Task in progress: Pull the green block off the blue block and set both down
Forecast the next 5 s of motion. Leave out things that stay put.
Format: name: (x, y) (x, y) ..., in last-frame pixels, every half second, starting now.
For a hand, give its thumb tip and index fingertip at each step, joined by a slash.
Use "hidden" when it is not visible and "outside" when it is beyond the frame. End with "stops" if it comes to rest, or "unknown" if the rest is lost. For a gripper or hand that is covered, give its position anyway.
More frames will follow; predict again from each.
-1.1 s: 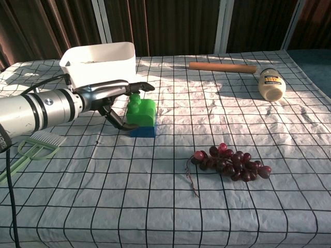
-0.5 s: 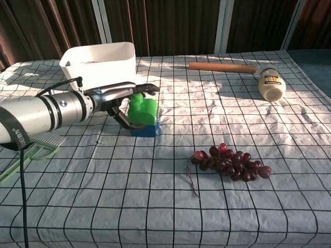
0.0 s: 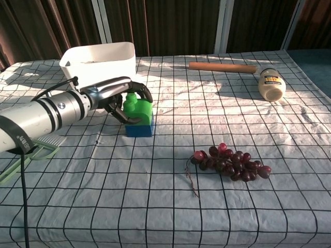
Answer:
green toy block: (138, 110) (119, 83) (107, 68) (105, 64) (106, 60) (107, 60) (104, 56) (80, 42) (55, 83) (66, 131) (80, 135)
blue toy block: (140, 126) (129, 97) (122, 82) (122, 79) (122, 75) (124, 75) (128, 76) (151, 75) (209, 90) (223, 114) (205, 111)
left robot hand: (141, 120)/(152, 102) (123, 89)/(132, 67) (111, 71)/(120, 46) (109, 68)/(118, 40) (110, 65)/(119, 36) (111, 64)/(120, 35) (109, 60)/(118, 31) (85, 45)/(95, 18) (60, 88)/(68, 63) (65, 134)/(72, 100) (60, 133)/(67, 91)
right robot hand: outside outside (241, 53)/(219, 8) (208, 64)/(191, 23) (153, 81)/(144, 46) (134, 85)/(132, 51) (133, 84)/(135, 52) (158, 86)/(155, 53) (216, 100)/(208, 71) (235, 121)/(224, 93) (241, 114)/(223, 81)

